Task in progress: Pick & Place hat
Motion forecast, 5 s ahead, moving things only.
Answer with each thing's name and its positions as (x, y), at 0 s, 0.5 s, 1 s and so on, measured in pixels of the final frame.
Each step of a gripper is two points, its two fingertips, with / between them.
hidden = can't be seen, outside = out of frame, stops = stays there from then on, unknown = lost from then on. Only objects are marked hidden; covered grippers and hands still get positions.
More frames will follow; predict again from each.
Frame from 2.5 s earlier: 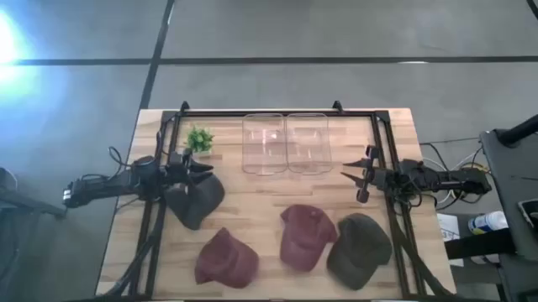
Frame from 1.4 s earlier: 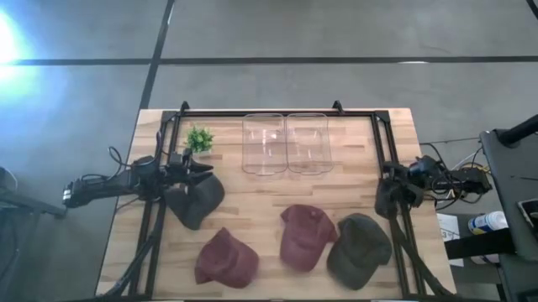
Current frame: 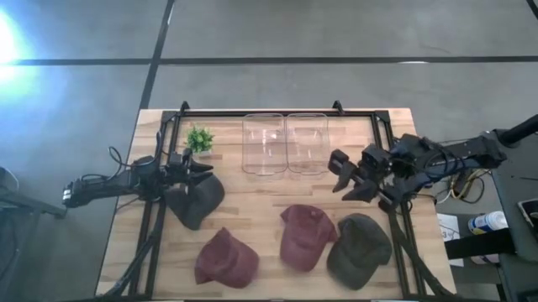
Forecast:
robot's left gripper: (216, 171)/(216, 176) (216, 173)/(215, 174) (215, 172)/(215, 172) (214, 188)/(214, 189) (231, 218)/(231, 220) (248, 244)/(248, 246) (270, 245)/(270, 247) (280, 250)/(279, 252) (288, 268)/(287, 270) (293, 214)/(292, 216) (281, 228)/(281, 230)
robot's right gripper: (338, 199)/(330, 193) (313, 231)/(311, 227) (335, 263)/(335, 257) (341, 274)/(340, 267) (340, 276)/(338, 266) (325, 260)/(322, 250) (318, 284)/(317, 273) (303, 291)/(305, 281) (316, 275)/(321, 267) (296, 282)/(302, 281) (299, 267)/(305, 266)

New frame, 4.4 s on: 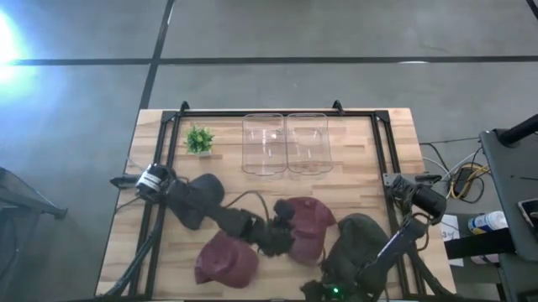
maroon baseball cap: (306, 228) (305, 230) (284, 242) (279, 229) (274, 219) (270, 216) (267, 224) (263, 227) (259, 229) (257, 234) (254, 240)
robot's left gripper: (293, 223)/(293, 225) (285, 221)/(284, 223) (276, 258)/(275, 260) (274, 251)/(273, 253) (246, 199)/(247, 201) (258, 218)/(258, 220) (267, 239)/(267, 241) (236, 206)/(236, 208) (228, 217)/(229, 219) (259, 234)/(259, 235) (266, 238)/(266, 240)
robot's right gripper: (299, 287)/(305, 285) (298, 270)/(304, 268) (298, 256)/(304, 254) (301, 255)/(301, 255) (309, 218)/(309, 218) (299, 222)/(299, 222) (289, 229)/(288, 229) (295, 228)/(295, 228) (295, 228)/(295, 228) (285, 232)/(285, 232) (281, 238)/(281, 238)

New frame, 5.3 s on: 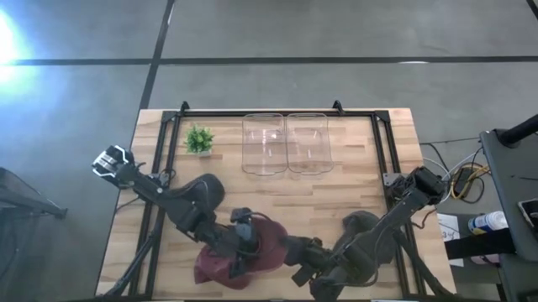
maroon baseball cap: (252, 243) (251, 243) (251, 241) (248, 237) (244, 237) (242, 236) (240, 233) (240, 232) (241, 225) (240, 231) (239, 237)
robot's left gripper: (264, 243)/(264, 245) (261, 239)/(261, 247) (244, 242)/(244, 253) (238, 234)/(240, 244) (224, 227)/(228, 239) (210, 214)/(213, 227) (190, 233)/(194, 245) (203, 222)/(207, 234) (195, 229)/(201, 240) (222, 225)/(228, 235) (237, 231)/(242, 241)
robot's right gripper: (278, 239)/(278, 239) (279, 239)/(278, 239) (278, 237)/(277, 237) (274, 235)/(273, 235) (271, 231)/(271, 231) (271, 232)/(271, 232) (272, 228)/(271, 228) (272, 228)/(272, 228) (273, 224)/(273, 224) (269, 231)/(269, 231) (262, 235)/(262, 235)

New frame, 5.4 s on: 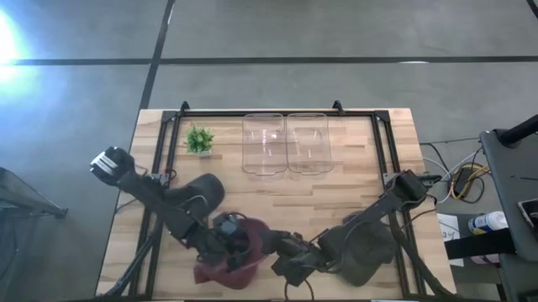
maroon baseball cap: (239, 242) (246, 239) (253, 238) (261, 237) (270, 236) (283, 238) (283, 237) (282, 237) (282, 236) (283, 232) (288, 229)
robot's left gripper: (248, 236)/(252, 246) (255, 228)/(259, 238) (259, 228)/(263, 239) (260, 228)/(264, 238) (267, 231)/(272, 240) (275, 235)/(279, 245) (281, 233)/(285, 243) (262, 242)/(264, 254) (258, 233)/(261, 244) (258, 226)/(263, 236) (259, 222)/(263, 232)
robot's right gripper: (260, 232)/(259, 232) (270, 230)/(267, 229) (270, 231)/(266, 229) (288, 228)/(282, 224) (298, 235)/(292, 232) (320, 239)/(314, 234) (314, 268)/(308, 262) (293, 274)/(288, 266) (270, 255)/(271, 246) (269, 262)/(270, 257) (287, 265)/(288, 261)

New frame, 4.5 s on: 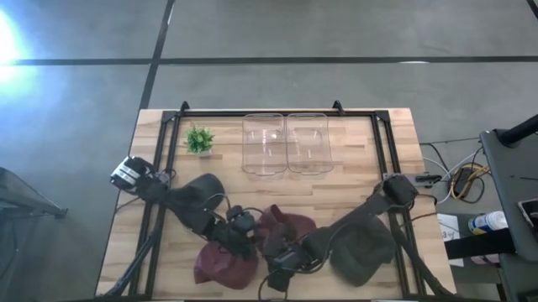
maroon baseball cap: (283, 232) (288, 229) (289, 226) (289, 224) (289, 220) (293, 213) (291, 212) (294, 207) (297, 203) (293, 210) (278, 231)
robot's left gripper: (258, 226)/(263, 236) (259, 222)/(263, 232) (264, 229)/(268, 239) (272, 227)/(274, 238) (276, 213)/(279, 223) (278, 213)/(282, 223) (279, 223)/(281, 234) (284, 219)/(286, 230) (285, 213)/(288, 224) (284, 216)/(286, 227) (260, 245)/(260, 257)
robot's right gripper: (269, 262)/(270, 257) (287, 265)/(288, 261) (288, 265)/(288, 260) (306, 253)/(305, 245) (303, 256)/(302, 249) (300, 259)/(299, 251) (298, 255)/(295, 245) (299, 256)/(298, 246) (302, 254)/(300, 245) (304, 248)/(303, 240) (289, 242)/(291, 235)

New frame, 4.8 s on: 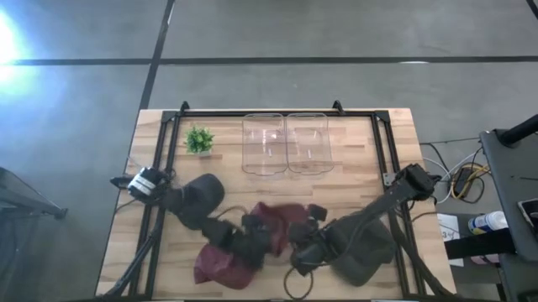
maroon baseball cap: (282, 226) (272, 237) (275, 237) (277, 237) (278, 235) (280, 233) (278, 240) (275, 248) (272, 257) stops
maroon baseball cap: (225, 261) (212, 267) (212, 266) (213, 266) (213, 266) (213, 266) (211, 267) (209, 269) (206, 271) stops
robot's left gripper: (266, 237)/(267, 249) (254, 244)/(256, 257) (267, 237)/(270, 248) (279, 232)/(282, 243) (271, 223)/(273, 235) (256, 219)/(257, 230) (254, 231)/(255, 242) (246, 250)/(246, 262) stops
robot's right gripper: (295, 238)/(298, 230) (291, 247)/(292, 242) (294, 246)/(295, 244) (294, 247)/(294, 245) (294, 248)/(295, 246) (292, 254)/(292, 252) (280, 251)/(280, 249) (262, 248)/(262, 246) (255, 254)/(255, 252) (254, 246)/(254, 244) (263, 230)/(263, 228)

